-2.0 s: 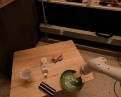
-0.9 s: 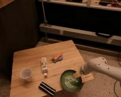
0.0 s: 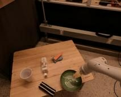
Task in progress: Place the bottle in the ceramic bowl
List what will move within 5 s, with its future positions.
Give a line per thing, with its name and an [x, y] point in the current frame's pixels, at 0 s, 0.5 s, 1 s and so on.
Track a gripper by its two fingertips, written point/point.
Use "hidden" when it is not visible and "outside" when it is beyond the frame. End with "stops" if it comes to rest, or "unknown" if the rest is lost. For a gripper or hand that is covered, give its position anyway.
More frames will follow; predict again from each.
robot's right gripper: [74, 75]/[81, 67] [73, 75]/[81, 67] [63, 72]/[72, 62] [57, 69]/[65, 58] [57, 69]/[65, 58] [52, 63]/[63, 56] [52, 62]/[63, 56] [47, 58]/[60, 54] [43, 55]/[56, 52] [40, 53]/[53, 50] [40, 54]/[52, 52]

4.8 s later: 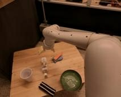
robot's right gripper: [40, 53]/[53, 51] [40, 55]/[52, 53] [39, 58]/[51, 55] [38, 59]/[49, 56] [37, 59]/[48, 56] [36, 60]/[47, 57] [37, 61]/[48, 58] [37, 61]/[48, 59] [38, 62]/[49, 59] stops

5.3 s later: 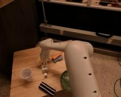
clear plastic bottle with white cap: [44, 67] [44, 67] [45, 67] [45, 67] [48, 68] [52, 69] [57, 70] [62, 74] [65, 77] [67, 79] [69, 80]
robot's right gripper: [37, 63]/[48, 60] [39, 63]/[47, 61] [43, 63]/[45, 62] [44, 63]/[45, 62] [46, 62]/[47, 62] [50, 62]/[51, 61] [55, 64]/[56, 64] [59, 68]/[60, 67] [62, 70]/[63, 70] [65, 71]/[66, 71] [66, 72]/[67, 71]

